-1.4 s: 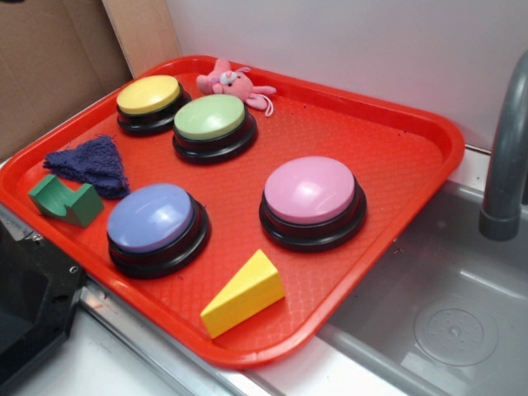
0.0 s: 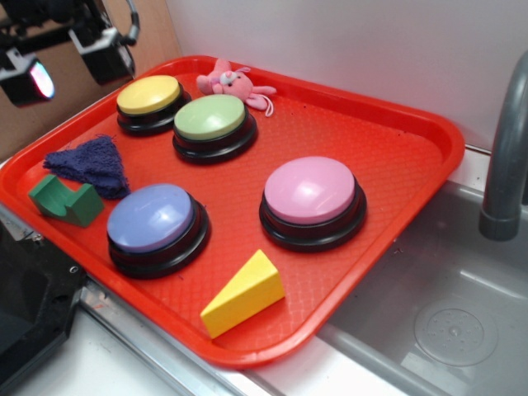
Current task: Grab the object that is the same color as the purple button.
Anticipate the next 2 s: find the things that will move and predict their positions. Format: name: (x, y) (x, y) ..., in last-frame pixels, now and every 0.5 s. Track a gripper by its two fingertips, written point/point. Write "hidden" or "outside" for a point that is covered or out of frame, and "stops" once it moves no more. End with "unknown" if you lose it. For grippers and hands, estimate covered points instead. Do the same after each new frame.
dark purple cloth: (92, 165) (96, 166) (100, 167) (103, 169) (97, 169)
robot's right gripper: (55, 103)/(119, 84) (82, 152)/(140, 136) (89, 182)/(146, 168) (96, 185)/(139, 173) (102, 177)/(129, 170)

